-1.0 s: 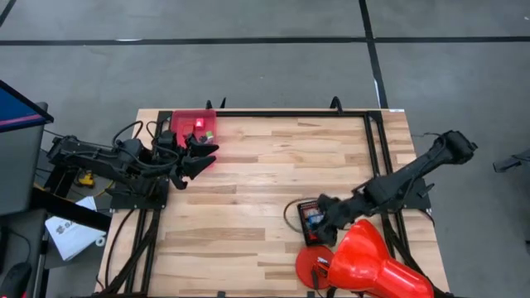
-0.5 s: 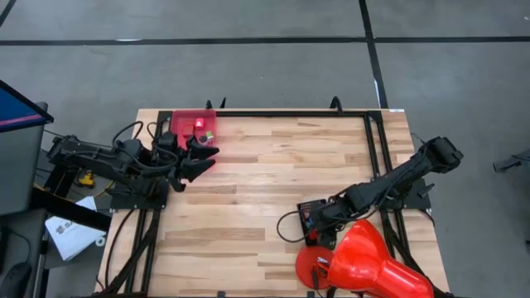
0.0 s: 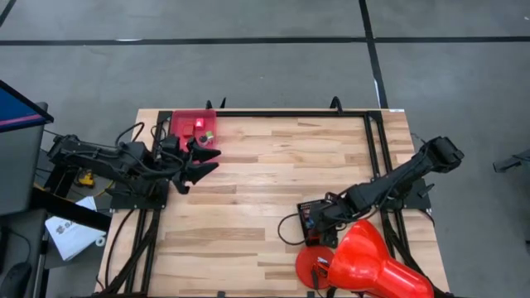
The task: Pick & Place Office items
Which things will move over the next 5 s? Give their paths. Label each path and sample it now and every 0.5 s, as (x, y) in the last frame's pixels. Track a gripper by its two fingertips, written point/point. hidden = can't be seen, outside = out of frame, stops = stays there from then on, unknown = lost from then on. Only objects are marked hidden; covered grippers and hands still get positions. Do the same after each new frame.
robot's left gripper: (221, 153)/(218, 164) (223, 155)/(224, 167) (202, 153)/(202, 163) (209, 168)/(209, 178) (211, 166)/(212, 177) (214, 172)/(216, 182) stops
robot's right gripper: (320, 233)/(321, 222) (319, 228)/(323, 218) (323, 223)/(329, 217) (318, 221)/(323, 218) (318, 218)/(323, 214) (312, 210)/(317, 204) (289, 198)/(289, 189) (327, 190)/(325, 182) (334, 184)/(333, 176) (333, 186)/(333, 179) (333, 185)/(332, 181)

